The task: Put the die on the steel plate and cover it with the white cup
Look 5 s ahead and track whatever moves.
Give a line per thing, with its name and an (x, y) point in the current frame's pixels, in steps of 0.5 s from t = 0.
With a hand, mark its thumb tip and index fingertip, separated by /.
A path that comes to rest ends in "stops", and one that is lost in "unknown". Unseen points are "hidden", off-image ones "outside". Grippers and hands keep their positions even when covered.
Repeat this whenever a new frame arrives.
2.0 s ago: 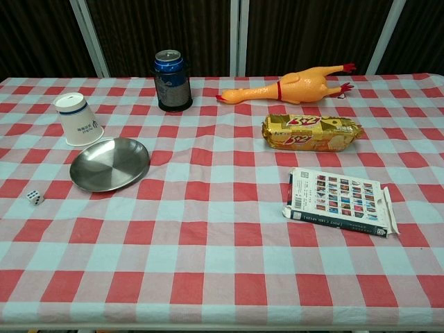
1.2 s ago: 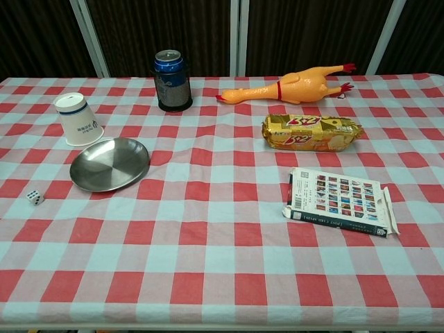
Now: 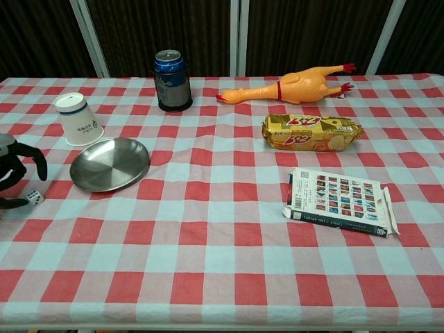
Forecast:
small white die: (35, 198) (37, 196) (45, 170) (97, 155) (123, 157) (123, 161) (123, 161) (123, 161) (123, 161) (123, 161) hidden
white paper cup: (78, 120) (78, 120) (78, 120) (78, 120) (78, 120) (78, 120) (78, 120) (80, 118) (95, 109) (121, 138) (113, 147)
robot hand: (27, 202)/(44, 179) (33, 202)/(44, 189) (48, 177)/(53, 166) (93, 161)/(100, 146) (80, 149)/(92, 119) (40, 109)/(36, 90) (70, 114)/(68, 89) (78, 115)/(73, 92) (92, 109)/(88, 80) (116, 140)/(122, 108) (107, 147)/(110, 118)

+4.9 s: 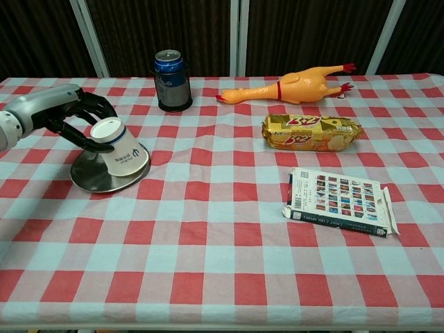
white paper cup: (119, 148) (95, 144) (100, 152) (105, 158) (98, 152) (93, 147) (86, 143) (93, 152) (97, 156) (87, 143) (67, 101)
round steel plate: (110, 166) (101, 163) (105, 168) (109, 173) (104, 169) (100, 166) (95, 164) (102, 166) (102, 166) (96, 162) (96, 162)
robot hand: (112, 148)/(117, 119) (91, 145)/(94, 117) (96, 153)/(101, 124) (101, 159)/(107, 129) (94, 153)/(98, 124) (89, 149)/(93, 120) (82, 144)/(85, 115) (88, 153)/(93, 124) (92, 158)/(98, 128) (83, 144)/(85, 115) (65, 101)/(58, 71)

